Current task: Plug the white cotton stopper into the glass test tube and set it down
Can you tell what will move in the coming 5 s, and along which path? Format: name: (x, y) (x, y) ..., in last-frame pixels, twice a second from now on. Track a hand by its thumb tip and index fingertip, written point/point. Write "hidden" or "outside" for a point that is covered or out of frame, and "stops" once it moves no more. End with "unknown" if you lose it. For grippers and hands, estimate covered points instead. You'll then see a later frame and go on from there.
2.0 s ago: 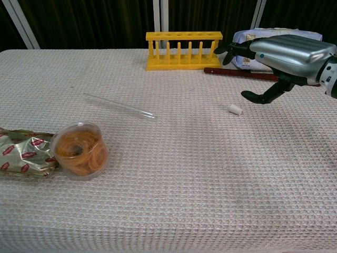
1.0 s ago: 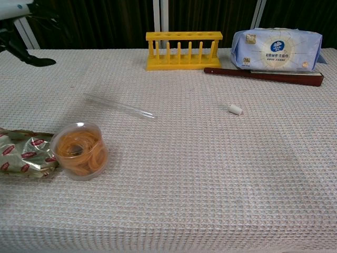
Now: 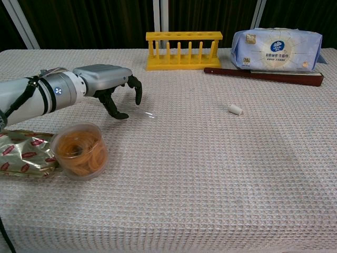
glass test tube: (120, 106) (120, 106) (119, 100) (115, 84) (109, 75) (107, 75) (106, 76) (110, 75) (105, 77) stops
white cotton stopper: (235, 110) (235, 110) (235, 110) (235, 110) (235, 110) (235, 110) (242, 110) (246, 111) stops
left robot hand: (128, 116)/(138, 104) (125, 114)/(133, 104) (123, 105)/(129, 98) (116, 88)/(119, 82) (109, 77)/(110, 72) (107, 77)/(108, 73) (106, 77)/(107, 74) (108, 77)/(109, 74) (104, 78)/(105, 75) stops
right robot hand: outside outside outside (304, 98)/(287, 72) (272, 102)/(257, 83) (241, 108)/(227, 105) (249, 106)/(237, 106) (260, 105)/(247, 105) (257, 107)/(244, 98) (249, 112)/(240, 102) (249, 111)/(244, 104)

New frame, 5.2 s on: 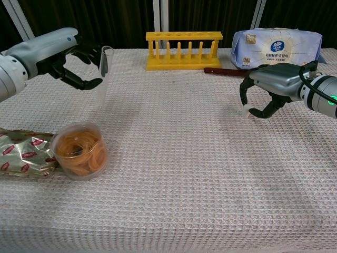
glass test tube: (103, 78) (89, 67) (108, 79) (136, 76) (148, 73) (150, 71) (152, 70) (152, 68) (151, 65) (145, 65) (126, 70)
white cotton stopper: (246, 111) (248, 86) (230, 39) (197, 30) (183, 27) (171, 24) (167, 25) (166, 27) (167, 30) (163, 34) (150, 53)
left robot hand: (102, 80)/(103, 76) (88, 69)/(89, 66) (107, 79)/(107, 77) (135, 76)/(137, 72) (147, 72)/(149, 68) (150, 70)/(153, 65) (152, 67)/(155, 62) (153, 66)/(156, 61) (151, 65)/(154, 60) (144, 65)/(147, 60) (127, 72)/(131, 66)
right robot hand: (249, 110)/(245, 105) (252, 85)/(246, 80) (237, 37)/(231, 28) (202, 28)/(197, 19) (188, 25)/(183, 15) (177, 22)/(170, 14) (172, 23)/(166, 14) (171, 26)/(164, 16) (173, 30)/(163, 17) (186, 33)/(171, 9) (238, 20)/(225, 0)

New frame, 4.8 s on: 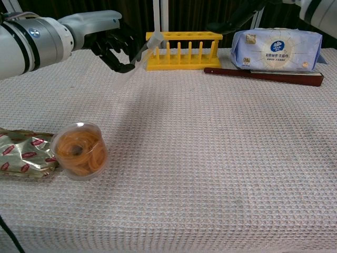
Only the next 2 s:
glass test tube: (135, 65) (122, 81) (130, 97) stops
white cotton stopper: (155, 41) (152, 73) (166, 99) (167, 103) (167, 103)
left robot hand: (134, 66)/(137, 61) (125, 84)/(130, 76) (135, 102)/(141, 90) (116, 76)/(125, 53) outside
right robot hand: (207, 26)/(194, 1) (269, 18)/(258, 0) (284, 27)/(277, 0) (310, 33)/(303, 0) outside

